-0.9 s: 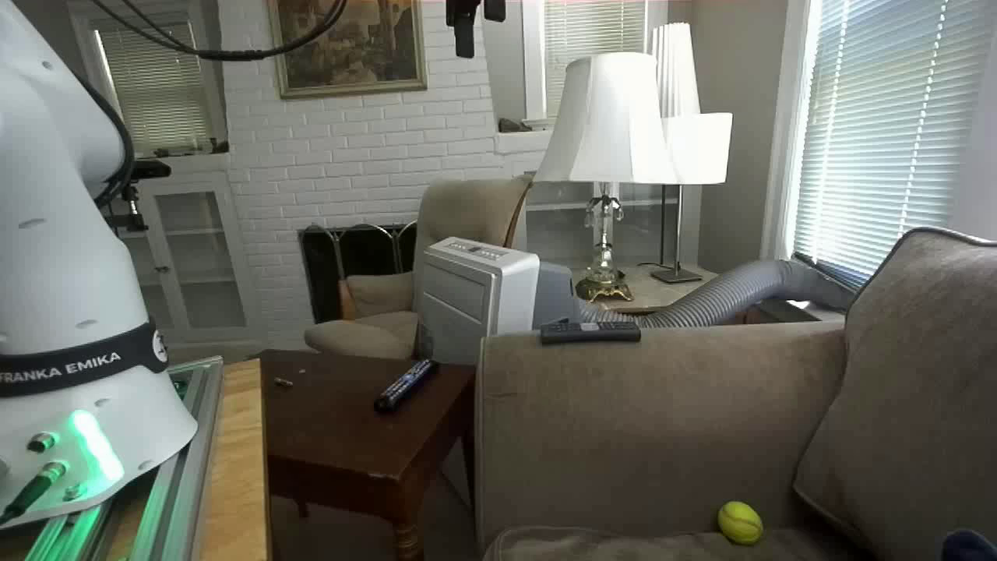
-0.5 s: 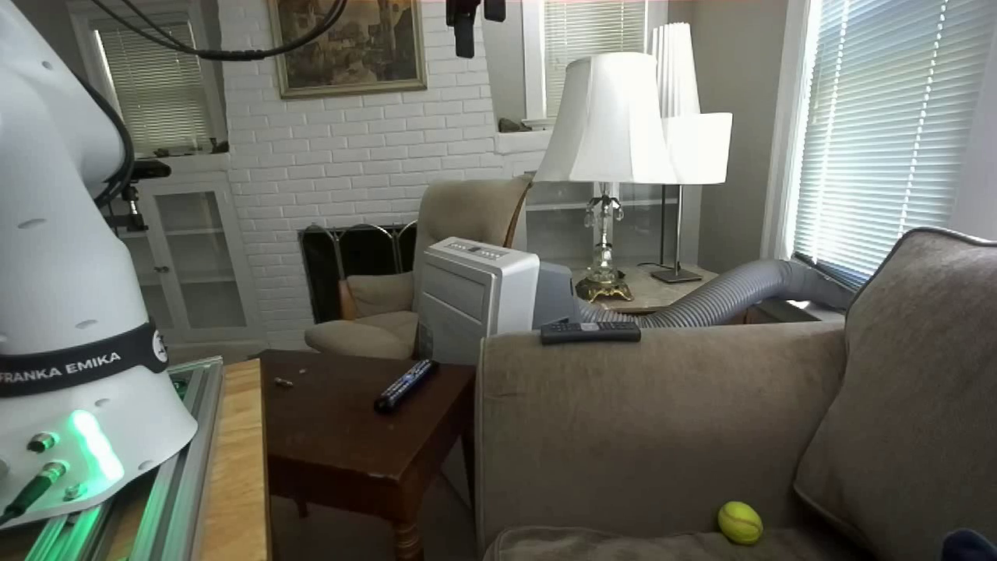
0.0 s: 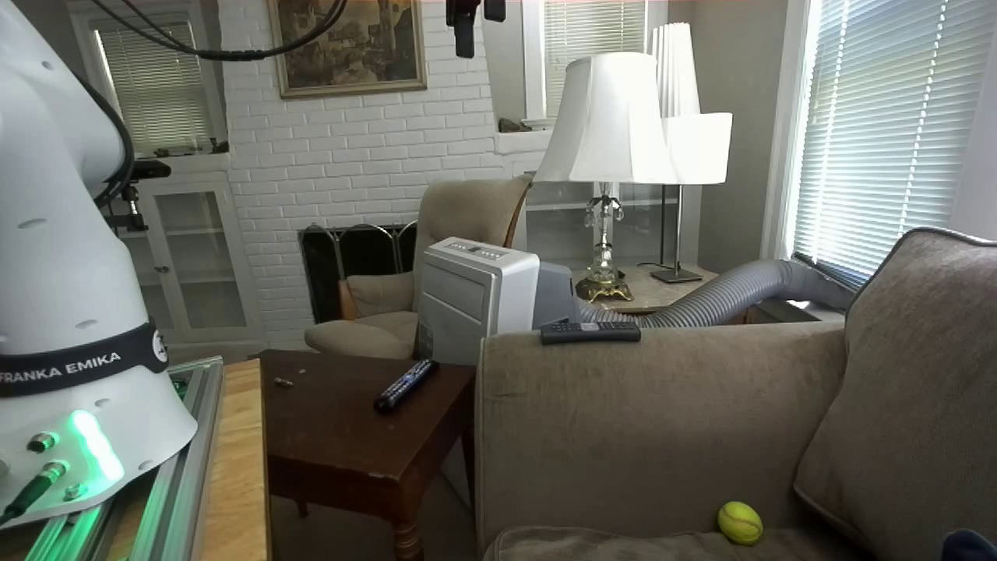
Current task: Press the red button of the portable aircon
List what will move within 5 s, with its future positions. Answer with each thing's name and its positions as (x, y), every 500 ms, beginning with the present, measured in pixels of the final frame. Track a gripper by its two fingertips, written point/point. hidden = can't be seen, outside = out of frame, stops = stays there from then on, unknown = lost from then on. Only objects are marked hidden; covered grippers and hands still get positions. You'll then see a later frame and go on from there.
gripper: (498, 16)/(470, 53) (515, 28)/(481, 59) (533, 60)/(498, 79) (519, 89)/(486, 104) (489, 133)/(471, 140) (462, 165)/(462, 165) (461, 165)/(461, 165) (445, 192)/(445, 192) (449, 210)/(449, 210) (450, 220)/(449, 220) (452, 227)/(452, 227)

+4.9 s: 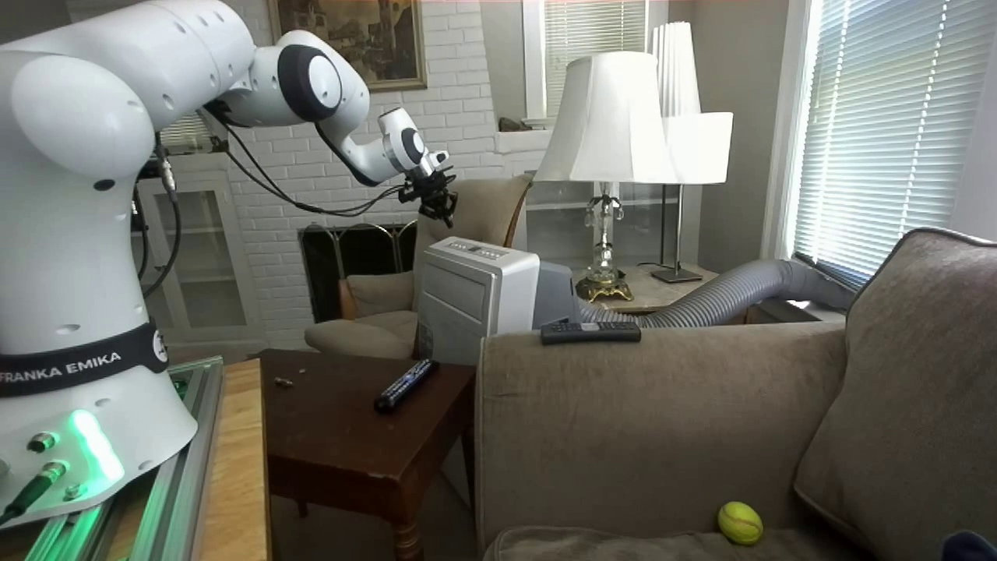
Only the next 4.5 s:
gripper: (451, 226)/(451, 226) (450, 232)/(450, 232) (449, 235)/(449, 235) (450, 236)/(450, 236) (452, 238)/(452, 238) (453, 241)/(452, 241) (452, 242)/(452, 242) (452, 242)/(452, 242) (446, 211)/(446, 211) (436, 160)/(428, 163)

